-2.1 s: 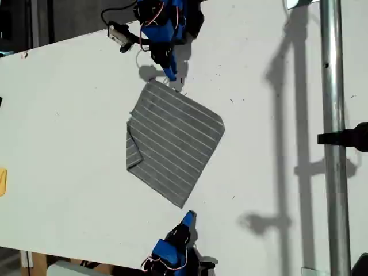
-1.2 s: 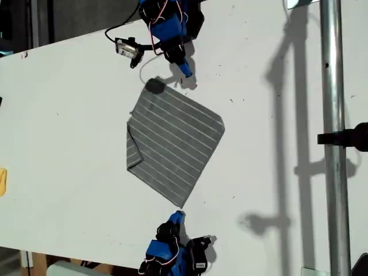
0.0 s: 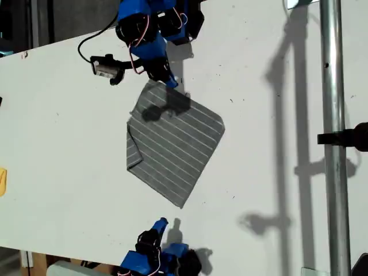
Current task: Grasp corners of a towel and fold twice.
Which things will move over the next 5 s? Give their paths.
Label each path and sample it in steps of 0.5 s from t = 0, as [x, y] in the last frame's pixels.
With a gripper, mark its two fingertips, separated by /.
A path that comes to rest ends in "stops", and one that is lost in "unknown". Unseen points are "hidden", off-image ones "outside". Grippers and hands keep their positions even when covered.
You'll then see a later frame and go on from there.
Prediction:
robot's left gripper: [165, 218]/[165, 218] [160, 219]/[160, 219] [161, 216]/[161, 216] [163, 217]/[163, 217] [163, 217]/[163, 217] [164, 217]/[164, 217] [165, 218]/[165, 218] [166, 215]/[167, 214] [166, 207]/[174, 196] [166, 206]/[173, 193] [173, 201]/[181, 188]
robot's right gripper: [172, 88]/[172, 87] [192, 115]/[192, 115] [193, 115]/[193, 114] [197, 117]/[188, 98] [205, 110]/[195, 91] [208, 116]/[200, 99] [210, 119]/[208, 116] [210, 120]/[210, 120] stops

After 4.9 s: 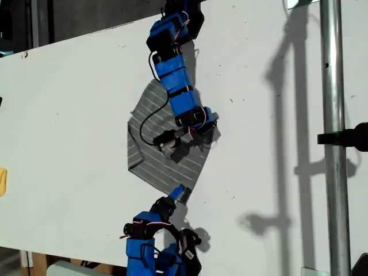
gray striped towel: [170, 140] [170, 140] [169, 140] [175, 139] [196, 135] [193, 131] [165, 128] [134, 140] [165, 136] [175, 134] [179, 131]
robot's left gripper: [173, 201]/[181, 188] [178, 200]/[185, 188] [179, 199]/[180, 199] [184, 191]/[184, 191] [199, 201]/[199, 200] [187, 190]/[187, 190] [122, 180]/[122, 179] [144, 192]/[144, 192] [183, 186]/[183, 186] [188, 186]/[188, 186] [182, 183]/[182, 183]
robot's right gripper: [210, 121]/[210, 121] [210, 121]/[210, 121] [210, 121]/[210, 121] [212, 119]/[212, 119] [230, 107]/[230, 107] [217, 108]/[217, 108] [132, 108]/[132, 108] [156, 100]/[156, 100] [185, 99]/[185, 99] [217, 104]/[217, 103] [213, 91]/[213, 91]

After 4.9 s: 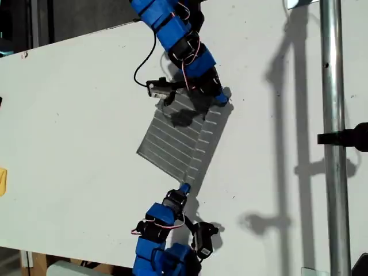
gray striped towel: [181, 133] [175, 125] [169, 117] [170, 116] [172, 118] [173, 119] [171, 117] [159, 112] [164, 120] [166, 121] [168, 122]
robot's left gripper: [186, 185]/[186, 185] [162, 171]/[162, 171] [136, 158]/[136, 158] [142, 160]/[142, 160] [160, 164]/[160, 164] [160, 166]/[160, 165] [145, 163]/[145, 163] [138, 162]/[138, 162] [145, 165]/[145, 165] [153, 168]/[153, 168] [146, 178]/[154, 164]
robot's right gripper: [222, 100]/[222, 100] [190, 73]/[190, 72] [164, 65]/[164, 65] [175, 69]/[175, 69] [194, 76]/[194, 76] [204, 87]/[204, 86] [169, 77]/[169, 77] [143, 67]/[143, 67] [179, 75]/[179, 75] [187, 79]/[188, 79] [181, 66]/[186, 43]

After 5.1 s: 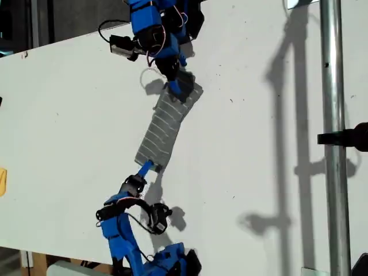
gray striped towel: [168, 122] [168, 122] [168, 122] [168, 122] [168, 122] [166, 125] [164, 128] [163, 125] [162, 118] [162, 111] [160, 115]
robot's left gripper: [144, 181]/[151, 166] [162, 204]/[164, 200] [180, 206]/[180, 206] stops
robot's right gripper: [181, 63]/[185, 39] [195, 43]/[199, 22] [201, 41]/[207, 17] [197, 53]/[207, 25] [188, 64]/[199, 40] [186, 69]/[195, 48] [179, 77]/[186, 56] [168, 87]/[173, 68] [156, 98]/[156, 96] [152, 83]/[152, 82] [149, 111]/[149, 111]

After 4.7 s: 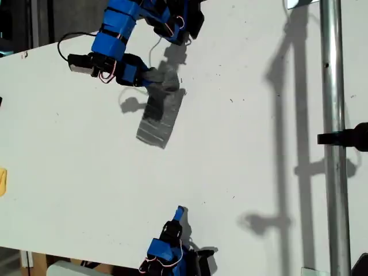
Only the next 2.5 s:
gray striped towel: [162, 109] [160, 118] [158, 126] stops
robot's right gripper: [148, 79]/[149, 79] [147, 120]/[147, 120] [122, 132]/[128, 113] [160, 95]/[160, 90] [180, 73]/[181, 70] [178, 73]/[179, 71]

